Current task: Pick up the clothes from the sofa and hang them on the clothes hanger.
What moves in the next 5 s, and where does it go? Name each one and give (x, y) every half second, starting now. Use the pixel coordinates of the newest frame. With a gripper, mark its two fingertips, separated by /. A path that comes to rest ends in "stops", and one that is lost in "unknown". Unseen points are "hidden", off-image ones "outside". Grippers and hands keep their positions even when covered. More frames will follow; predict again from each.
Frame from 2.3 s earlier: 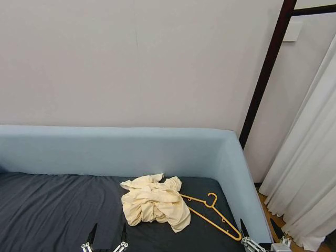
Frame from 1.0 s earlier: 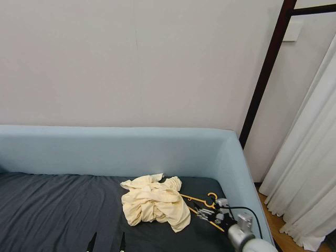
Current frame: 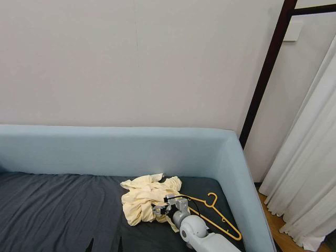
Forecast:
pale yellow shirt: (155, 201) (155, 201) (155, 201) (153, 199) (146, 193) (131, 187) (112, 182) (125, 192) (160, 213) (164, 218) (164, 218)
robot's left gripper: (93, 241)/(119, 238) (91, 242)/(117, 239) (91, 243)/(117, 240) (88, 242)/(114, 238) (84, 239)/(110, 234) (80, 240)/(106, 233) (76, 241)/(103, 234) (81, 244)/(107, 237) (92, 242)/(117, 237) (93, 243)/(118, 239) (93, 246)/(118, 242)
robot's right gripper: (168, 200)/(153, 203) (164, 204)/(153, 207) (163, 206)/(160, 207) (161, 198)/(161, 198) (150, 168)/(150, 168) (127, 141)/(127, 141) (92, 117)/(92, 117) (147, 145)/(147, 145) (218, 219)/(218, 219) (219, 218)/(214, 218) (196, 207)/(181, 211)

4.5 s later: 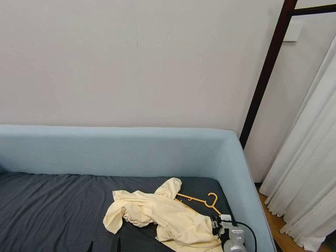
pale yellow shirt: (164, 218) (164, 218) (164, 218) (164, 218) (164, 218) (164, 217) (160, 217) (155, 215) (150, 213) (153, 216) (156, 217)
robot's left gripper: (93, 243)/(118, 239) (93, 246)/(118, 242) (88, 251)/(114, 247) (88, 250)/(114, 246) (86, 250)/(112, 245) (86, 250)/(112, 246) (85, 249)/(111, 244) (85, 248)/(111, 243) (89, 249)/(114, 244) (94, 241)/(119, 240) (105, 209)/(125, 210)
robot's right gripper: (219, 218)/(214, 218) (196, 207)/(181, 211) (163, 205)/(147, 216) (156, 204)/(142, 215) (153, 208)/(146, 214) (151, 210)/(151, 210) (137, 190)/(137, 190) (114, 173)/(114, 173) (176, 174)/(176, 174) (188, 206)/(188, 206) (198, 207)/(198, 207)

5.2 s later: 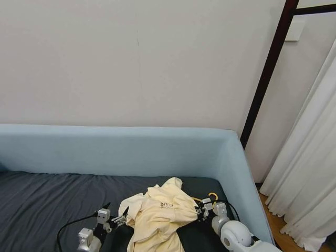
pale yellow shirt: (156, 217) (156, 217) (156, 217) (156, 217) (156, 217) (156, 217) (155, 216) (153, 212) (150, 212) (148, 214) (147, 216)
robot's left gripper: (109, 204)/(127, 207) (110, 187)/(126, 191) (125, 183)/(139, 187) (134, 184)/(147, 190) (134, 191)/(146, 197) (136, 197)/(141, 199) (138, 196)/(138, 196) (134, 167)/(134, 167) (109, 173)/(109, 173) (108, 180)/(108, 180) (100, 201)/(100, 201)
robot's right gripper: (196, 206)/(196, 206) (199, 203)/(194, 205) (207, 202)/(193, 208) (213, 201)/(197, 207) (216, 203)/(200, 209) (216, 204)/(200, 209) (213, 204)/(197, 210) (203, 200)/(187, 206) (194, 198)/(177, 204) (193, 205)/(175, 212) (168, 196)/(151, 202)

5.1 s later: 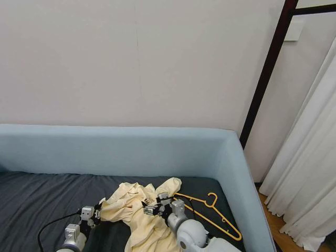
pale yellow shirt: (146, 216) (147, 217) (148, 217) (148, 217) (148, 217) (148, 217) (148, 217) (147, 215) (147, 206) (146, 184) (147, 170)
robot's left gripper: (101, 203)/(101, 203) (108, 206)/(108, 206) (111, 207)/(111, 207) (111, 208)/(112, 208) (111, 208)/(111, 208) (110, 207)/(111, 207) (111, 209)/(111, 209) (108, 205)/(109, 205) (98, 174)/(98, 174) (86, 134)/(86, 134) (78, 107)/(78, 107)
robot's right gripper: (161, 196)/(145, 201) (147, 181)/(132, 189) (158, 182)/(145, 189) (156, 177)/(142, 183) (155, 186)/(140, 190) (153, 190)/(141, 195) (148, 191)/(144, 192) (129, 183)/(128, 183) (149, 161)/(149, 161) (181, 139)/(181, 139) (198, 114)/(197, 114)

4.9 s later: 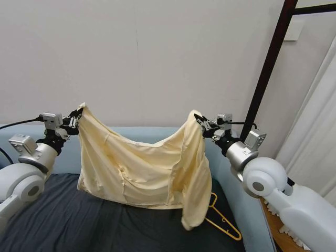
pale yellow shirt: (149, 170) (141, 171) (139, 190) (138, 208) (137, 215) (136, 221) (135, 227) stops
robot's left gripper: (80, 109)/(80, 109) (59, 104)/(59, 104) (63, 131)/(63, 131) (74, 153)/(74, 153) (88, 175)/(88, 175) (88, 175)/(88, 175) (88, 176)/(89, 176) (99, 181)/(99, 181) (100, 179)/(100, 179) (101, 178)/(101, 178) (103, 179)/(103, 179)
robot's right gripper: (196, 115)/(196, 115) (199, 112)/(199, 112) (194, 134)/(194, 134) (192, 161)/(192, 161) (191, 204)/(191, 204) (200, 219)/(196, 220) (210, 216)/(197, 220) (215, 203)/(201, 207) (214, 202)/(202, 207) (223, 208)/(211, 212) (219, 213)/(215, 214)

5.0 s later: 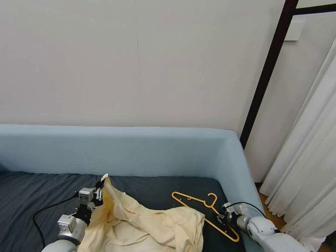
pale yellow shirt: (138, 228) (138, 228) (137, 225) (138, 224) (139, 224) (146, 224) (149, 226) (149, 226) (149, 225) stops
orange plastic hanger: (207, 213) (208, 208) (212, 192) (192, 196) (194, 196) (191, 213) (184, 210) (182, 213) (186, 211) (184, 209) (182, 209)
robot's left gripper: (103, 179)/(103, 179) (104, 179)/(104, 179) (108, 171)/(108, 171) (115, 167)/(115, 168) (121, 164)/(121, 164) (146, 164)/(147, 164) (150, 173)/(150, 174) (157, 176)/(157, 176) (167, 185)/(167, 185) (182, 185)/(182, 185) (192, 190)/(192, 190)
robot's right gripper: (219, 213)/(215, 214) (219, 212)/(219, 212) (225, 193)/(225, 194) (210, 197)/(209, 198) (212, 198)/(212, 198) (209, 214)/(209, 214) (203, 212)/(203, 212) (200, 215)/(199, 215) (205, 212)/(204, 213) (204, 208)/(203, 209) (199, 210)/(199, 210)

